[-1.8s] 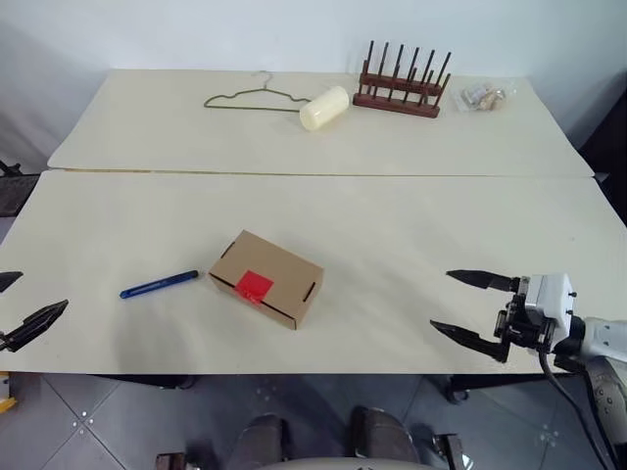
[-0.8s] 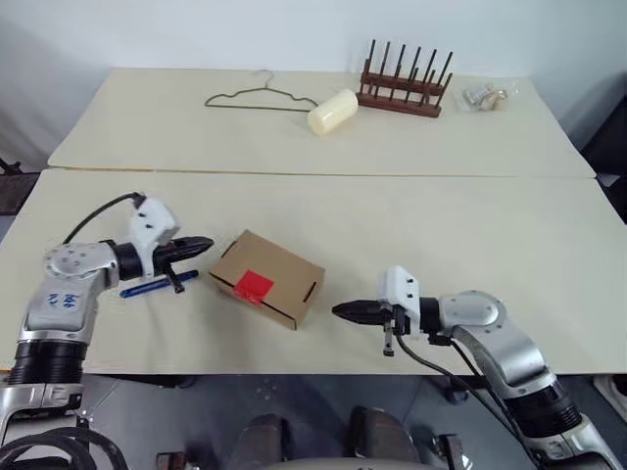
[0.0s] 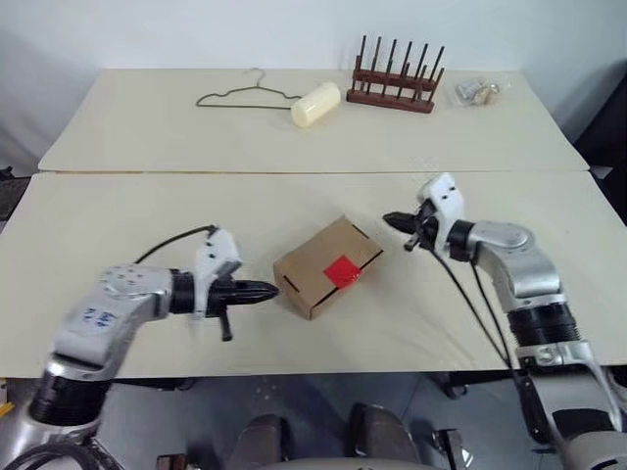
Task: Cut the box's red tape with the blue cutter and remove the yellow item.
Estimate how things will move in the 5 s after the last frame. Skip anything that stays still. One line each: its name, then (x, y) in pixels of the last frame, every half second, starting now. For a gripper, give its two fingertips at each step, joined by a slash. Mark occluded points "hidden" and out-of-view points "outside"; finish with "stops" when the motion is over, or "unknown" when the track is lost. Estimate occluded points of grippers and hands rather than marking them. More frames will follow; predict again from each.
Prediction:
cardboard box with red tape: (328, 267) (333, 268) (352, 260) (375, 249) (372, 249) (370, 249) (369, 250) (369, 250) (372, 250) (378, 250) (383, 250)
blue cutter: hidden hidden hidden (159, 283) (157, 284) (155, 285) (153, 287) (156, 287) (201, 304) (312, 338) (362, 345)
left gripper: (277, 288)/(278, 292) (275, 275)/(276, 279) (316, 267)/(316, 270) (308, 249)/(310, 256) (187, 234)/(197, 250) (58, 267)/(81, 298) (93, 271)/(111, 309) (151, 278)/(160, 303) (198, 301)/(200, 310) (307, 333)/(307, 342) (359, 340)/(357, 349)
right gripper: (383, 215)/(383, 218) (382, 249)/(382, 252) (383, 259)/(383, 262) (414, 222)/(411, 229) (415, 218)/(412, 244) (384, 249)/(390, 306) (385, 261)/(392, 328) (400, 256)/(401, 319) (414, 268)/(412, 323) (436, 300)/(434, 339) (427, 321)/(426, 341)

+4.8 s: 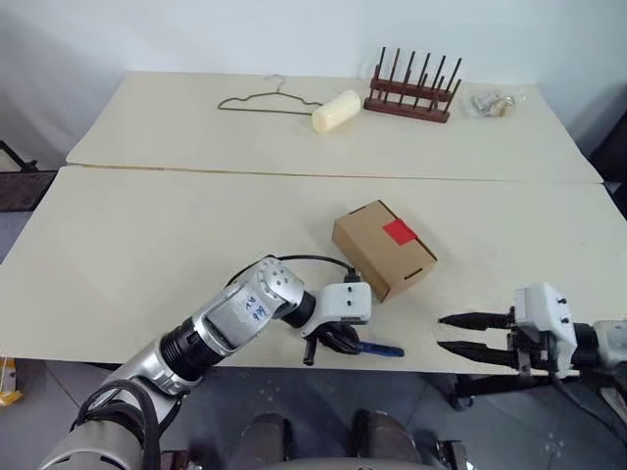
blue cutter: (363, 348) (360, 340) (357, 332) (356, 329) (353, 328) (356, 329) (351, 327) (355, 304) (383, 270) stops
left gripper: (361, 343)/(359, 352) (357, 335)/(355, 345) (354, 327)/(352, 337) (353, 324)/(351, 334) (351, 324)/(349, 334) (353, 324)/(351, 334) (349, 322)/(347, 332) (351, 299)/(349, 307) (375, 265)/(372, 273) stops
right gripper: (438, 320)/(437, 343) (411, 323)/(410, 338) (384, 325)/(384, 334) (348, 333)/(348, 338) (377, 318)/(377, 322) (362, 326)/(362, 331) (385, 312)/(385, 320) (404, 291)/(404, 304) (382, 280)/(379, 284) (382, 272)/(382, 277) (384, 277)/(384, 281)

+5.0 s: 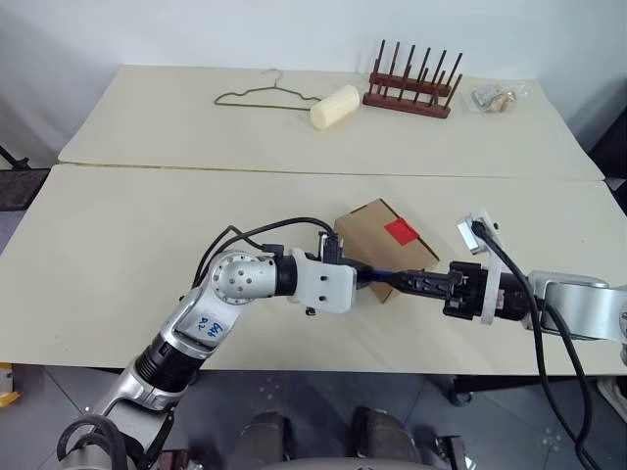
blue cutter: (382, 275) (412, 275) (463, 234) (453, 193) (452, 206) (452, 207) (452, 207) (450, 216) (448, 218) (446, 221) (456, 234)
left gripper: (374, 269)/(371, 277) (322, 232)/(323, 266) (303, 219)/(310, 232) (372, 225)/(372, 229) (388, 234)/(388, 237) stops
right gripper: (384, 277)/(384, 281) (431, 278)/(431, 283) (481, 238)/(480, 243) (461, 194)/(460, 201) (456, 206)/(455, 213) (456, 207)/(455, 213) (455, 207)/(454, 213) (452, 216)/(451, 221) (450, 219)/(449, 224) (448, 221)/(447, 226) (460, 235)/(459, 241)

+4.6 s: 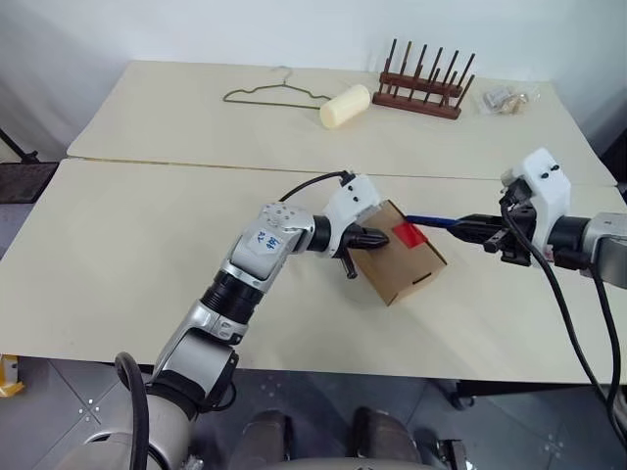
cardboard box with red tape: (394, 252) (394, 252) (394, 252) (391, 251) (386, 250) (383, 250) (377, 260) (371, 270) (367, 278) (365, 282) (364, 283)
blue cutter: (446, 223) (458, 237) (471, 251) (490, 253) (503, 247) (515, 243) (512, 242) (508, 241) hidden hidden hidden
left gripper: (389, 238)/(389, 241) (389, 239)/(389, 242) (390, 240)/(390, 243) (360, 248)/(360, 251) (323, 258)/(323, 262) (293, 275)/(293, 278) (312, 276)/(312, 279) (331, 277)/(331, 280) (338, 268)/(338, 272) (346, 247)/(346, 251) (374, 257)/(374, 260)
right gripper: (448, 223)/(447, 229) (463, 238)/(461, 244) (478, 253)/(476, 259) (500, 252)/(494, 261) (518, 241)/(506, 253) (548, 215)/(530, 230) (482, 242)/(473, 251) (417, 268)/(415, 273) (414, 271)/(408, 279) (436, 256)/(420, 274) (412, 262)/(399, 271)

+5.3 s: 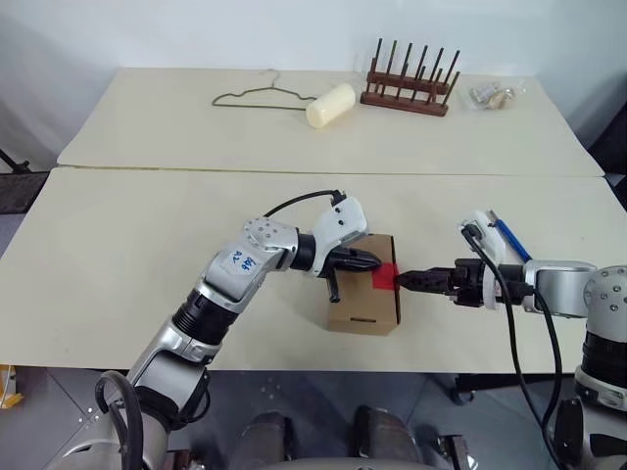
cardboard box with red tape: (364, 283) (368, 285) (369, 285) (368, 288) (370, 290) (369, 289) (369, 289) (369, 289) (365, 290) (384, 280) (466, 229)
blue cutter: (515, 244) (519, 246) (519, 246) (514, 251) (511, 249) (507, 248) (507, 248) (506, 248) (501, 248) (506, 250) (525, 249)
left gripper: (381, 261)/(381, 264) (384, 262)/(384, 265) (381, 264)/(381, 267) (367, 274)/(367, 277) (364, 275)/(364, 278) (362, 274)/(362, 277) (362, 274)/(362, 277) (359, 274)/(359, 277) (356, 275)/(356, 278) (370, 274)/(370, 277) (423, 261)/(423, 264)
right gripper: (400, 276)/(395, 280) (429, 272)/(402, 284) (432, 263)/(405, 286) (429, 267)/(401, 287) (451, 285)/(422, 301) (464, 272)/(438, 282) (430, 272)/(417, 278) (402, 279)/(398, 282) (391, 287)/(390, 290) (406, 280)/(406, 283) (492, 216)/(491, 220)

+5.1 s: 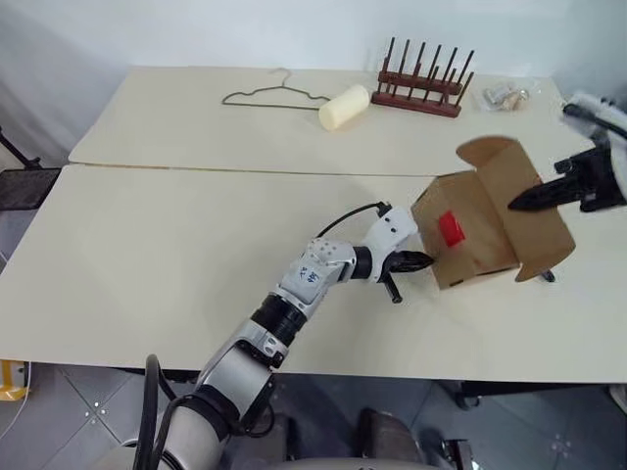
cardboard box with red tape: (483, 218) (467, 242) (452, 243) (445, 243) (446, 243) (449, 244) (444, 243) (415, 244) (422, 244) (437, 247) (445, 250)
blue cutter: (529, 249) (531, 250) (519, 245) (513, 242) (515, 244) (515, 244) (513, 244) (506, 241) (506, 243) (507, 244) hidden
left gripper: (434, 258)/(434, 261) (409, 255)/(409, 258) (391, 240)/(391, 244) (469, 251)/(469, 255) (439, 252)/(439, 256) (423, 249)/(423, 252) (416, 236)/(416, 240) (397, 238)/(397, 242) (418, 258)/(418, 262) (431, 268)/(431, 272) (413, 269)/(413, 273)
right gripper: (509, 204)/(508, 208) (485, 224)/(484, 228) (461, 221)/(460, 224) (450, 219)/(449, 222) (453, 220)/(452, 223) (460, 224)/(459, 227) (453, 225)/(452, 228) (412, 229)/(411, 233) (419, 228)/(418, 232) (444, 230)/(443, 233) (468, 235)/(467, 239)

